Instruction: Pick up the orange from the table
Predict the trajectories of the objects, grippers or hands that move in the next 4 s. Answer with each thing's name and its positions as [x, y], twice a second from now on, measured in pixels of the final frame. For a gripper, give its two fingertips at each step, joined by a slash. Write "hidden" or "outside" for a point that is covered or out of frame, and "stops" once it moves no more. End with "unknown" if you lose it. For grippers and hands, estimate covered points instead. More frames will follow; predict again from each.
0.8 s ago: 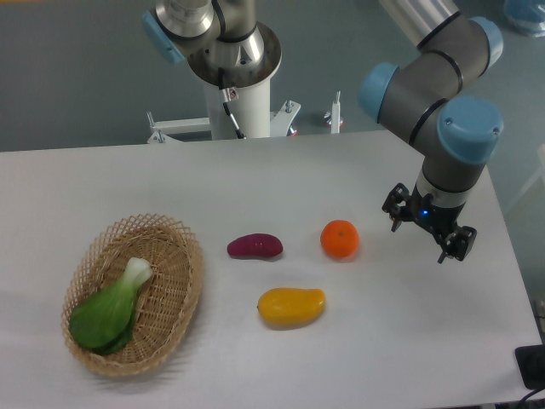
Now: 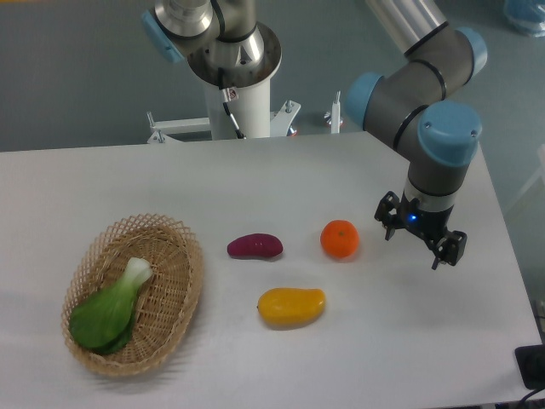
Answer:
orange: [340, 239] [340, 239] [340, 239] [338, 239] [334, 237] [339, 238] [369, 238] [390, 241] [406, 244]
gripper: [436, 263]/[393, 237] [403, 261]/[363, 235] [378, 241]/[340, 216] [356, 237]/[322, 212] [353, 245]/[320, 220] [353, 244]/[328, 226] [383, 245]/[355, 228] [423, 247]/[390, 230] [426, 251]/[393, 233]

